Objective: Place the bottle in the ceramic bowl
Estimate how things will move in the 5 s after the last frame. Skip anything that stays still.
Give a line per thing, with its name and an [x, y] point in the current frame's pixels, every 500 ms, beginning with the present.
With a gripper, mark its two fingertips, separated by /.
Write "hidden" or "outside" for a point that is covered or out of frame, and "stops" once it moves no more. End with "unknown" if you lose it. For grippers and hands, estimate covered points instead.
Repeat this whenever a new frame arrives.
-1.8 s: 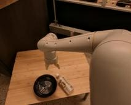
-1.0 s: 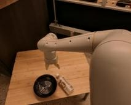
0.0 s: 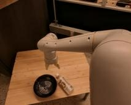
white labeled plastic bottle: [65, 85] [65, 85] [65, 85] [65, 85] [65, 85] [65, 85] [65, 85] [65, 85] [65, 85] [65, 84] [65, 81]
robot's right gripper: [46, 68]/[59, 67] [47, 68]/[59, 66] [53, 72]/[64, 67] [55, 73]/[65, 67] [58, 82]/[69, 74] [63, 84]/[73, 77] [62, 85]/[71, 79] [61, 87]/[71, 80] [61, 87]/[70, 81] [62, 88]/[69, 84] [65, 83]/[66, 82]

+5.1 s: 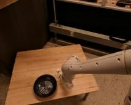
white labeled plastic bottle: [65, 80] [58, 77] [52, 77] [46, 80] [42, 83] [43, 82] stops
robot's right gripper: [65, 82]/[66, 81] [60, 76]/[61, 75] [55, 78]/[55, 78] [45, 83]/[46, 82] [43, 86]/[47, 81] [43, 86]/[47, 81] [43, 86]/[47, 81] [43, 86]/[47, 81] [45, 84]/[45, 83] [43, 86]/[47, 81] [42, 87]/[48, 80]

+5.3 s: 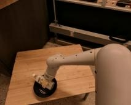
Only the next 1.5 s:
robot's right gripper: [43, 86]/[47, 82] [45, 84]/[45, 83] [44, 85]/[46, 82] [41, 88]/[49, 79]

